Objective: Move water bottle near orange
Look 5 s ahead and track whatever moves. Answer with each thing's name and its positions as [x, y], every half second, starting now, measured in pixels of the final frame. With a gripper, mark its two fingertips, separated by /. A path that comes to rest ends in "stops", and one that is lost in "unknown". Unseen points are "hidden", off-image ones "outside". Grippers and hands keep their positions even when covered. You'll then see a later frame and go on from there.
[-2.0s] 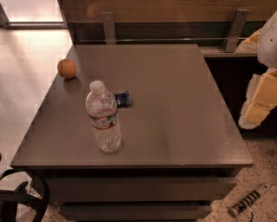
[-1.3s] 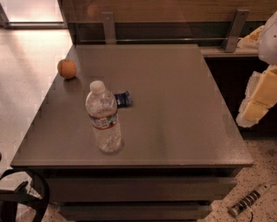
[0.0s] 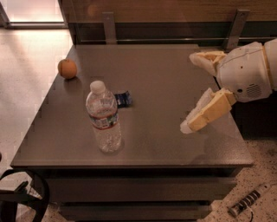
robot gripper: [184, 129]/[191, 57] [173, 131]/[180, 60] [166, 133]/[173, 64] [155, 138]/[164, 70] [133, 146]/[145, 80] [122, 146]/[135, 82] [112, 149]/[125, 86] [97, 139]/[107, 98] [92, 130]/[98, 106] [92, 127]/[98, 106] [91, 126]/[97, 104]

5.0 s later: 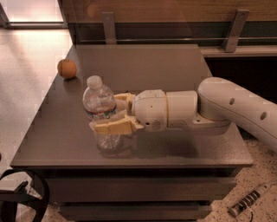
clear plastic water bottle: [102, 113] [107, 90] [114, 63] [115, 43] [116, 33] [112, 39] [104, 47] [98, 50] [93, 53] [89, 55] [89, 55]
robot gripper: [91, 126]/[97, 104] [97, 102]/[102, 82] [103, 74]/[109, 56] [105, 51]/[111, 37] [106, 41]/[111, 30] [102, 45]/[107, 35] [95, 52]/[100, 42] [89, 55]/[94, 45] [83, 58]/[89, 49] [79, 61]/[85, 51] [79, 62]/[85, 50]

